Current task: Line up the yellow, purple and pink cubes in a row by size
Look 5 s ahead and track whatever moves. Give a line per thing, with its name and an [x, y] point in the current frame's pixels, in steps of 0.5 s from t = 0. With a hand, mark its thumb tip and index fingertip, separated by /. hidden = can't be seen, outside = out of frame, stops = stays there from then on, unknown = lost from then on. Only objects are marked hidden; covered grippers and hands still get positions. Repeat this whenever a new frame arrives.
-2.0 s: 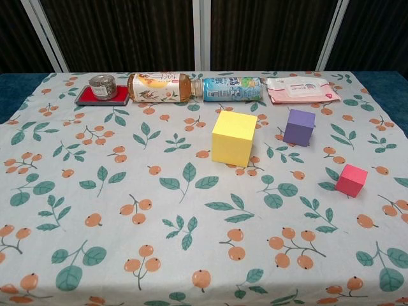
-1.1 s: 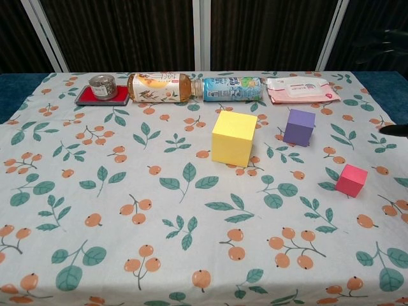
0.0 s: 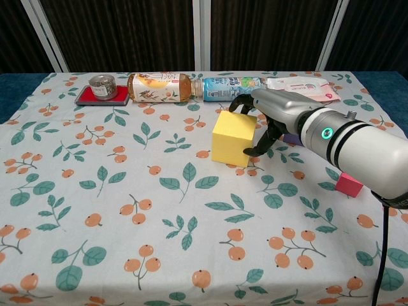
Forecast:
yellow cube: [234, 138] [222, 131] [197, 135] [193, 139] stops
purple cube: [299, 128] [299, 128] hidden hidden [299, 128] [299, 128] [299, 128] [296, 122] [252, 131] [236, 137] [231, 139]
right robot hand: [244, 151]/[231, 112] [230, 142]/[219, 105] [208, 146]/[194, 109] [208, 148]/[196, 107] [272, 121]/[266, 89] [300, 129]/[298, 104] [302, 135]/[303, 112] [298, 130]/[298, 107] [256, 138]/[253, 114] [239, 145]/[237, 120] [235, 147]/[232, 122]

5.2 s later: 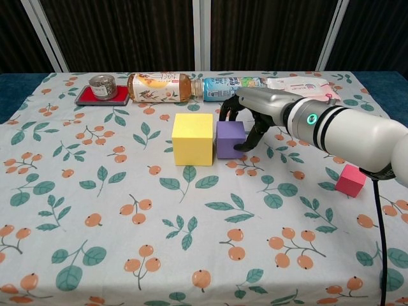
right robot hand: [235, 147]/[231, 122] [234, 148]/[231, 123] [234, 148]/[230, 123] [247, 144]/[241, 119] [259, 141]/[252, 120] [250, 150]/[244, 135] [245, 153]/[240, 137] [255, 150]/[249, 133] [303, 152]/[284, 129] [365, 170]/[328, 140] [371, 184]/[336, 159]

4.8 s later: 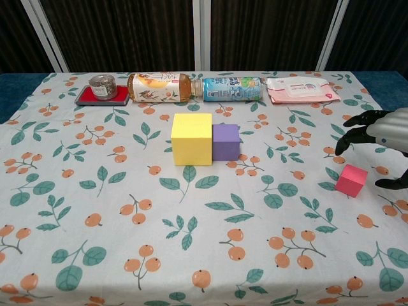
pink cube: [351, 180] [350, 179] [333, 159] [277, 140] [267, 141] [261, 144] [256, 145] [256, 145] [256, 145] [255, 145] [253, 147]
right robot hand: [376, 183]/[337, 154] [362, 185]/[333, 166] [343, 163]/[324, 148] [284, 145]/[272, 129] [272, 146]/[264, 129] [265, 150]/[258, 131] [260, 150]/[252, 132] [279, 139]/[268, 112] [276, 144]/[265, 113] [269, 146]/[257, 114] [264, 148]/[253, 116]

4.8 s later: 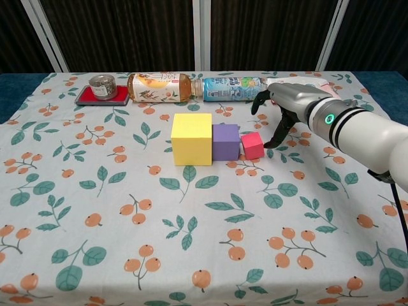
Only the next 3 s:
right robot hand: [265, 146]/[253, 114] [264, 150]/[252, 118] [260, 149]/[249, 117] [259, 148]/[247, 116] [258, 146]/[246, 114] [296, 127]/[284, 89] [348, 102]/[336, 56]

